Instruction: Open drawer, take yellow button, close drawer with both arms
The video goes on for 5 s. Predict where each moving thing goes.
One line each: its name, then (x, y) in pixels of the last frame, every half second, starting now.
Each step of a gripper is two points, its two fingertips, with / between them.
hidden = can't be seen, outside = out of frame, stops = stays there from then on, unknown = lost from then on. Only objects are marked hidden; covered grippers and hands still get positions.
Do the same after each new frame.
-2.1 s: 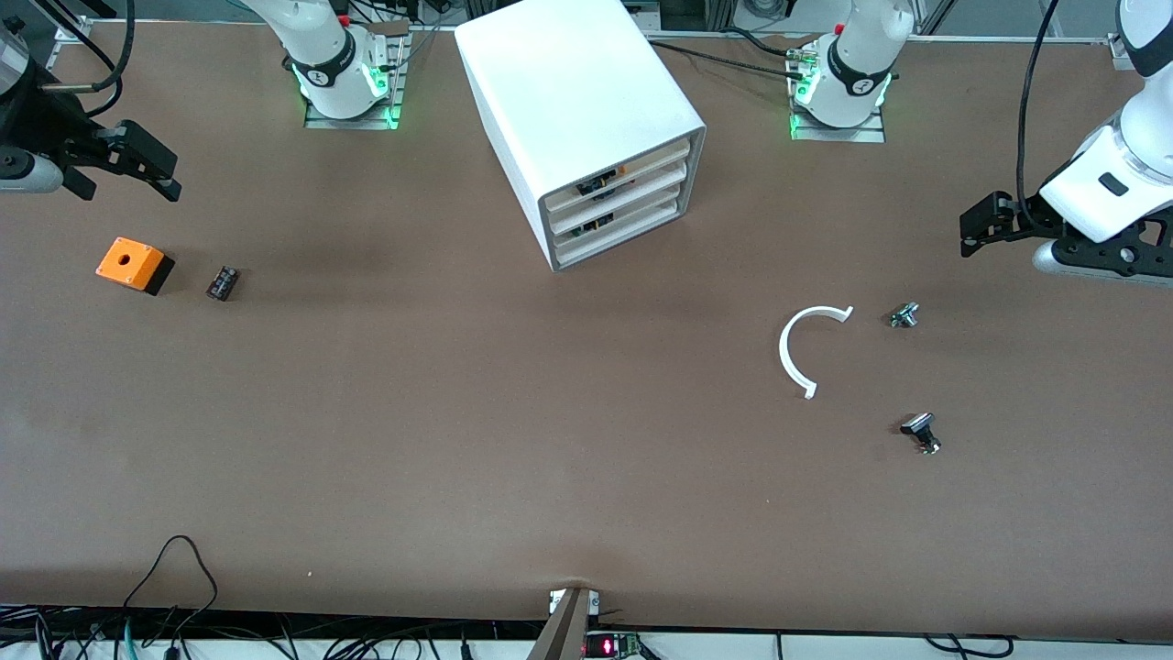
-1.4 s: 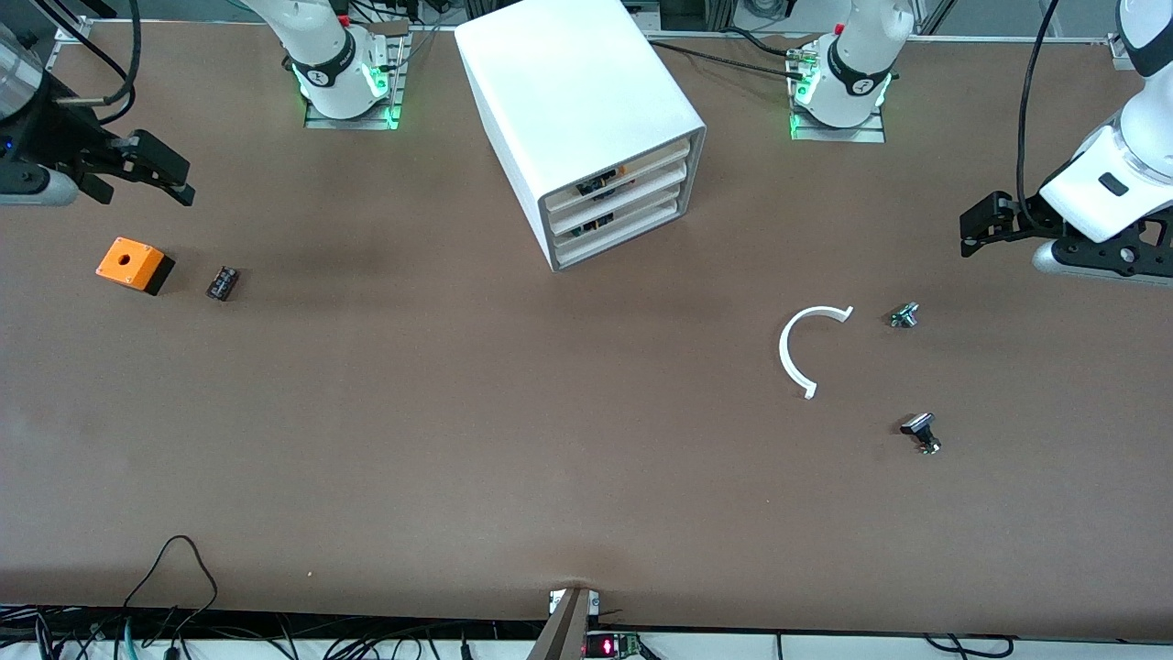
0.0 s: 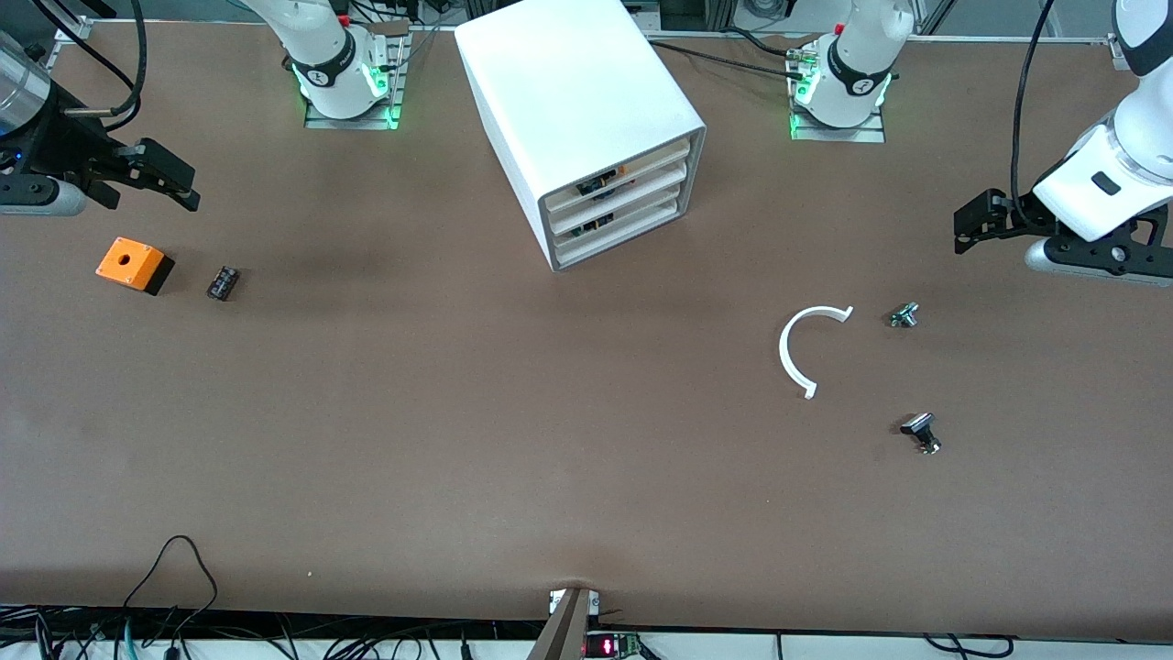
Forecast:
robot's left gripper: (958, 247)/(1034, 257) (954, 242)/(1029, 252) (925, 218)/(992, 231) (829, 153)/(875, 179) (759, 205)/(776, 237) (684, 195)/(702, 227) (656, 177)/(673, 206) (651, 160)/(664, 185) (651, 160)/(662, 184) (640, 166)/(648, 182) (640, 168)/(643, 174)
robot's right gripper: (119, 203)/(193, 205) (127, 210)/(200, 212) (171, 231)/(241, 238) (223, 240)/(291, 252) (273, 240)/(339, 256) (324, 233)/(388, 254) (366, 236)/(430, 257) (397, 233)/(459, 256) stops

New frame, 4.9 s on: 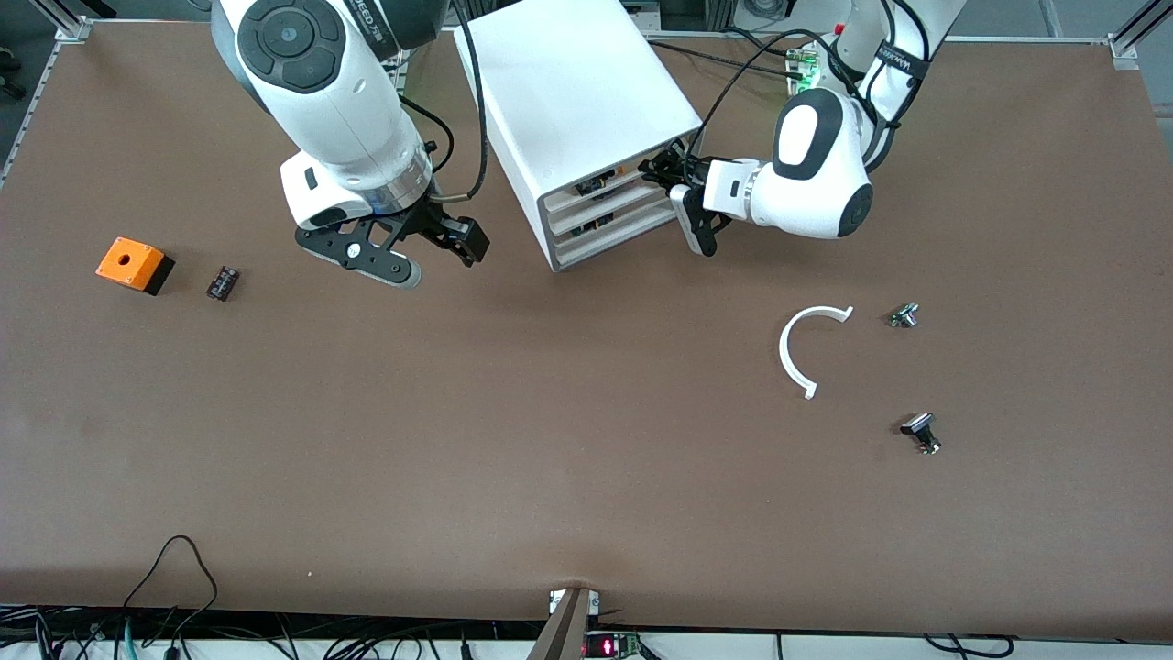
white top drawer: (598, 125) (615, 156) (633, 190) (642, 209) stops
yellow button with black body: (601, 180) (622, 210) (642, 245) (651, 264) (654, 264) (654, 265) (654, 266) (654, 265) (648, 255) (643, 244) (549, 267)
robot's left gripper: (640, 168)/(643, 174) (644, 171)/(646, 178) (687, 240)/(690, 246) (696, 256)/(703, 270) (754, 230)/(776, 269) (797, 229)/(842, 260) (860, 249)/(922, 273) (889, 260)/(956, 278) (893, 262)/(961, 278) (892, 267)/(962, 273) (886, 269)/(956, 273)
robot's right gripper: (406, 236)/(467, 260) (415, 238)/(472, 269) (456, 253)/(504, 295) (525, 250)/(563, 297) (593, 242)/(622, 290) (628, 246)/(657, 291) (636, 249)/(664, 292) (647, 257)/(662, 280) (646, 252)/(659, 272) (642, 237)/(656, 257) (542, 268)/(565, 284)

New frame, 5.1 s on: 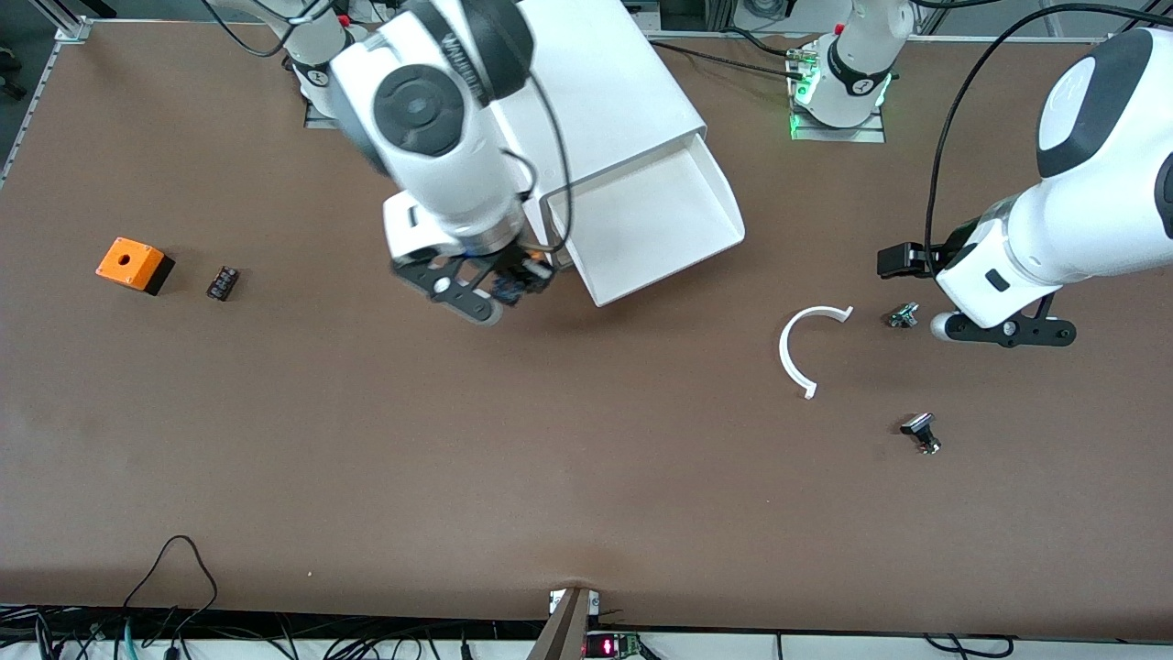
white top drawer: (642, 211) (642, 211) (642, 211) (642, 211) (640, 209) (633, 194) (626, 180) (618, 164) (606, 142) (602, 133) (598, 125)
yellow button with black body: (526, 273) (383, 330) (311, 356) (269, 358) (277, 358) stops
robot's left gripper: (885, 270)/(955, 274) (882, 289)/(951, 285) (849, 284)/(915, 271) (729, 269)/(781, 259) (707, 309)/(761, 298) (670, 321)/(721, 311) (632, 289)/(680, 274) (614, 256)/(661, 238) (599, 230)/(646, 211) (594, 219)/(639, 199) (595, 215)/(641, 195)
robot's right gripper: (508, 273)/(532, 287) (367, 332)/(395, 338) (294, 364)/(319, 366) (262, 359)/(283, 359) (270, 361)/(291, 361) (255, 372)/(300, 369) (230, 381)/(282, 372) (207, 371)/(263, 357) (160, 329)/(226, 316) (112, 280)/(184, 276) (94, 230)/(168, 231)

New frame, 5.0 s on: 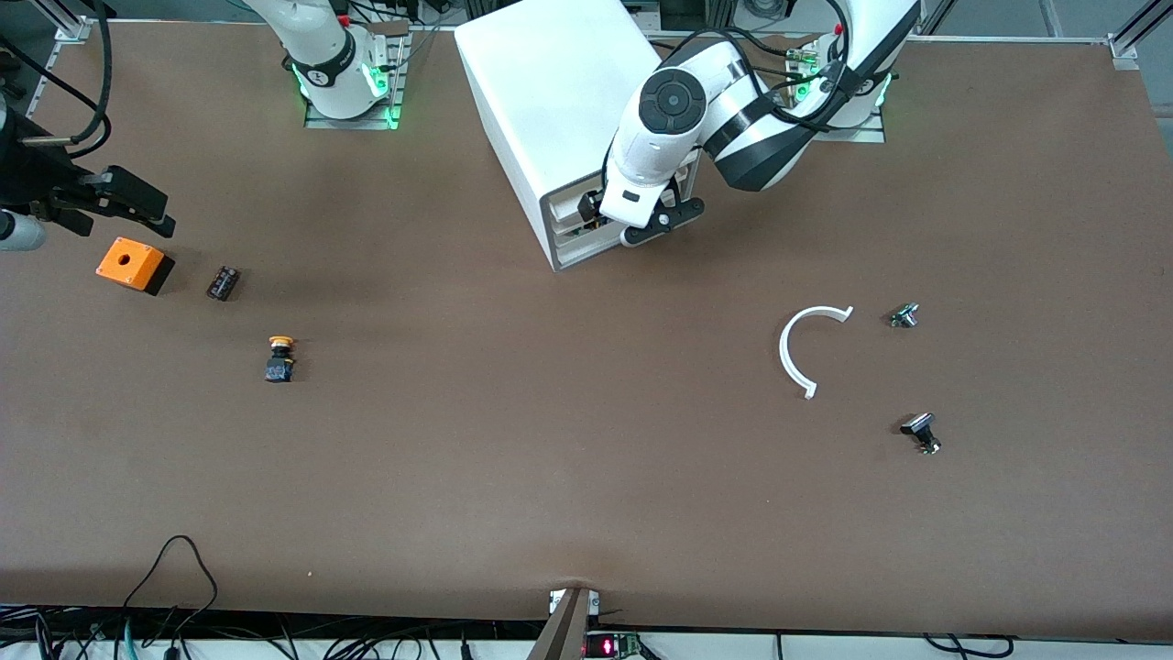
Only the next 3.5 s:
robot's left gripper: (595, 215)/(641, 195) (592, 212)/(638, 191) (584, 212)/(630, 191) (606, 199)/(659, 181) (705, 230)/(766, 222) (812, 260)/(880, 265) (946, 264)/(1015, 278) (977, 244)/(1048, 256)
robot's right gripper: (94, 229)/(169, 231) (119, 234)/(191, 240) (121, 227)/(194, 233) (121, 227)/(194, 233) (123, 226)/(195, 232) (123, 224)/(196, 230) (127, 223)/(199, 230) (133, 222)/(205, 229)

